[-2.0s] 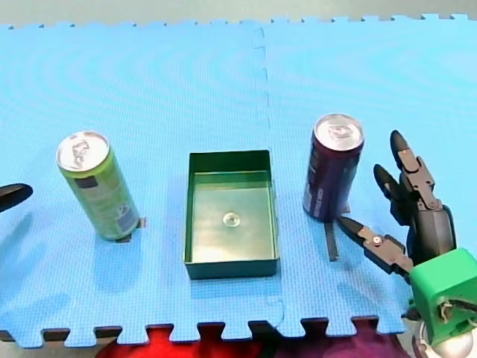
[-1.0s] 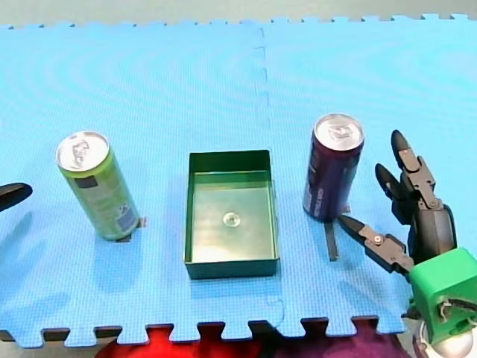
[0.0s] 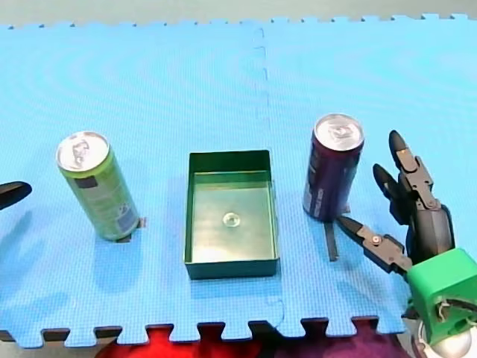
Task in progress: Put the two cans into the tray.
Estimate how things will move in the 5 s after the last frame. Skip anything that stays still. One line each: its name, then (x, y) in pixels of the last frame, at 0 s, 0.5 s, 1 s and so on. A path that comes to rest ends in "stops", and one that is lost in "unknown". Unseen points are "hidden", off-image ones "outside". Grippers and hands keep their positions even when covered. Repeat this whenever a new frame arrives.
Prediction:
robot's right hand: (350, 195) (351, 195) (350, 194) (349, 194) (348, 196) (348, 195) (349, 196) (348, 194) (348, 190) (348, 189) (340, 184)

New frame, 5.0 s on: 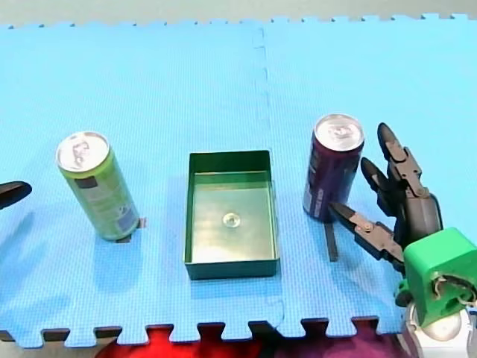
purple can: (332, 167) (332, 167) (332, 167) (332, 167) (330, 166) (327, 165) (330, 165) (332, 165) (332, 164) (328, 163) (322, 162)
robot's right hand: (341, 184) (333, 177) (330, 174) (326, 171) (321, 170) (317, 167) (323, 161) (329, 157) (323, 153) (314, 151) (308, 149)

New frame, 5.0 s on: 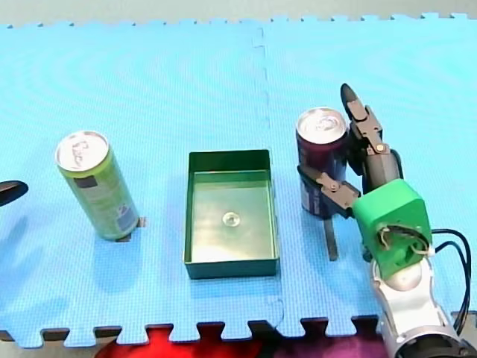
purple can: (322, 162) (324, 163) (327, 164) (330, 165) (332, 164) (333, 162) (336, 160) (338, 159) (336, 144) (326, 129) (319, 125)
robot's right hand: (308, 149) (309, 152) (314, 162) (318, 168) (319, 168) (330, 154) (333, 155) (337, 152) (327, 139) (321, 121) (314, 115)

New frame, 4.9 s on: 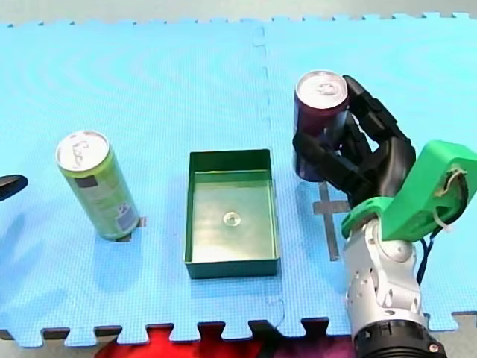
purple can: (319, 125) (317, 125) (310, 119) (300, 110) (292, 101) (275, 94) (267, 102) (262, 110) (259, 116) (254, 108) (249, 97)
robot's right hand: (315, 115) (312, 115) (306, 110) (292, 100) (285, 92) (266, 84) (257, 93) (252, 98) (248, 107) (242, 103) (239, 87)

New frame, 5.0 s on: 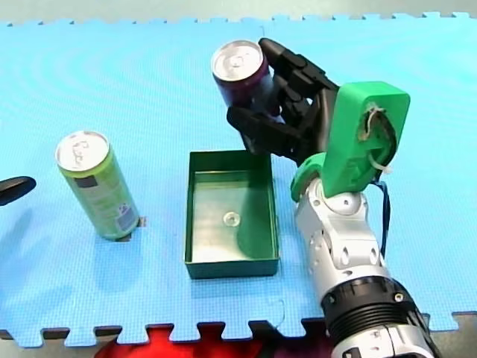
purple can: (249, 96) (235, 95) (215, 115) (213, 125) (227, 131) (237, 137) (243, 138) (246, 137) (240, 150) stops
robot's right hand: (238, 85) (218, 74) (203, 98) (204, 110) (218, 116) (228, 121) (233, 122) (237, 120) (240, 112) (240, 118) (243, 121)

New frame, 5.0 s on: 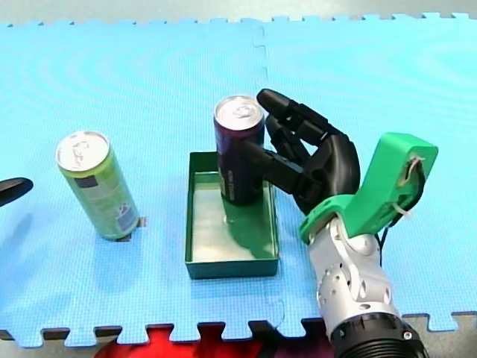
robot's left hand: outside outside outside outside outside (8, 148) (32, 156) (32, 164) (21, 173) (28, 182) (43, 184)
robot's right hand: (243, 121) (261, 104) (300, 106) (324, 114) (371, 125) (386, 132) (386, 131) (387, 133) (389, 132) (391, 136) (391, 138)

